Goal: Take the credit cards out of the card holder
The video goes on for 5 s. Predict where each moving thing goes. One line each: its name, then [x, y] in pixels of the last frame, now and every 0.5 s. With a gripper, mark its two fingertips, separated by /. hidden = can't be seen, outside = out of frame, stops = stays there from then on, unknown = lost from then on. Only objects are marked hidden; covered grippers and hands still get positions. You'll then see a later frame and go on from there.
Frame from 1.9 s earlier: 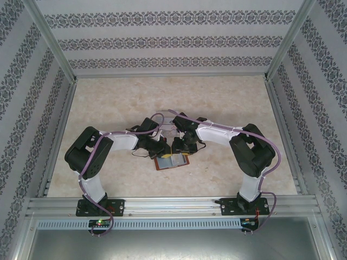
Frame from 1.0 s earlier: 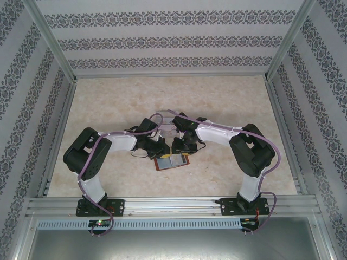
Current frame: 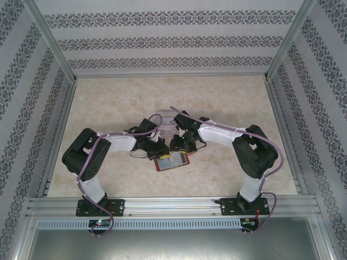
robot's left gripper: [170, 155]/[170, 155] [169, 156]/[170, 155] [169, 156]/[170, 155] [169, 155]/[169, 155] [169, 155]/[169, 155] [168, 155]/[168, 155] [167, 156]/[168, 155] [168, 154]/[170, 153] [170, 154]/[172, 152] [169, 152]/[171, 150] [171, 150]/[173, 148]

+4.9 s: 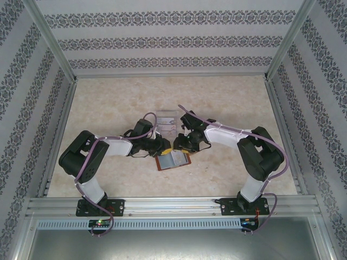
pale pink-white credit card: [178, 157] [178, 157] [176, 158] [176, 158] [176, 158] [176, 158] [176, 158] [175, 157] [169, 157] [162, 150] [160, 134]
robot's left gripper: [171, 150]/[172, 148] [172, 152]/[173, 150] [168, 152]/[170, 151] [167, 152]/[170, 151] [168, 152]/[171, 150] [168, 154]/[171, 152] [169, 154]/[171, 152] [170, 152]/[170, 152] [164, 153]/[164, 153] [160, 145]/[160, 145] [158, 130]/[158, 130]
robot's right gripper: [176, 149]/[182, 151] [177, 149]/[183, 151] [177, 150]/[184, 152] [177, 150]/[184, 152] [174, 150]/[181, 152] [174, 150]/[180, 152] [173, 150]/[180, 152] [174, 150]/[180, 152] [174, 150]/[181, 152] [178, 148]/[185, 149] [189, 137]/[196, 139]

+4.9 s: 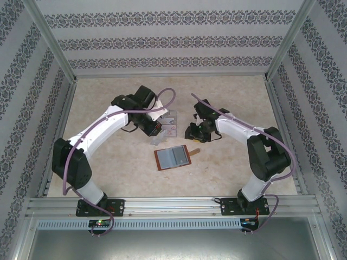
pale pink-white credit card: [159, 138] [163, 121] [165, 115] [166, 117] [166, 118] [166, 119] [166, 119] [166, 119] hidden hidden hidden
robot's left gripper: [158, 132]/[158, 132] [161, 118]/[161, 118] [165, 113]/[165, 113] [167, 119]/[167, 119] [168, 113]/[168, 116] [171, 103]/[172, 105] [166, 114]/[168, 115] [167, 115]/[169, 115] [181, 137]/[184, 137] [181, 155]/[183, 155] [178, 157]/[179, 157]
robot's right gripper: [187, 138]/[194, 140] [194, 134]/[201, 136] [202, 136]/[209, 139] [202, 137]/[209, 139] [203, 137]/[209, 140] [195, 140]/[201, 142] [190, 143]/[195, 144] [189, 153]/[192, 154] [190, 148]/[194, 150] stops

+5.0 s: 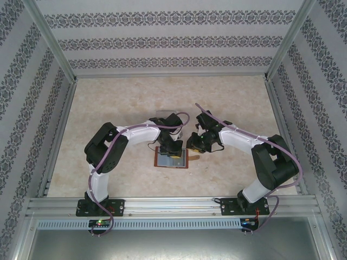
robot's left gripper: [178, 157]/[179, 157] [175, 158]/[176, 158] [174, 156]/[174, 156] [172, 149]/[172, 148] [167, 148]/[168, 148] [167, 147]/[167, 147] [177, 157]/[178, 157] [177, 157]/[178, 157] [175, 157]/[176, 157] [174, 157]/[174, 156] [169, 145]/[170, 145]
robot's right gripper: [188, 148]/[192, 150] [182, 151]/[186, 152] [179, 151]/[184, 153] [178, 152]/[183, 154] [174, 150]/[179, 152] [174, 150]/[179, 151] [185, 147]/[189, 149] [186, 148]/[190, 151] [180, 152]/[185, 154] [178, 153]/[184, 155] [177, 153]/[183, 155]

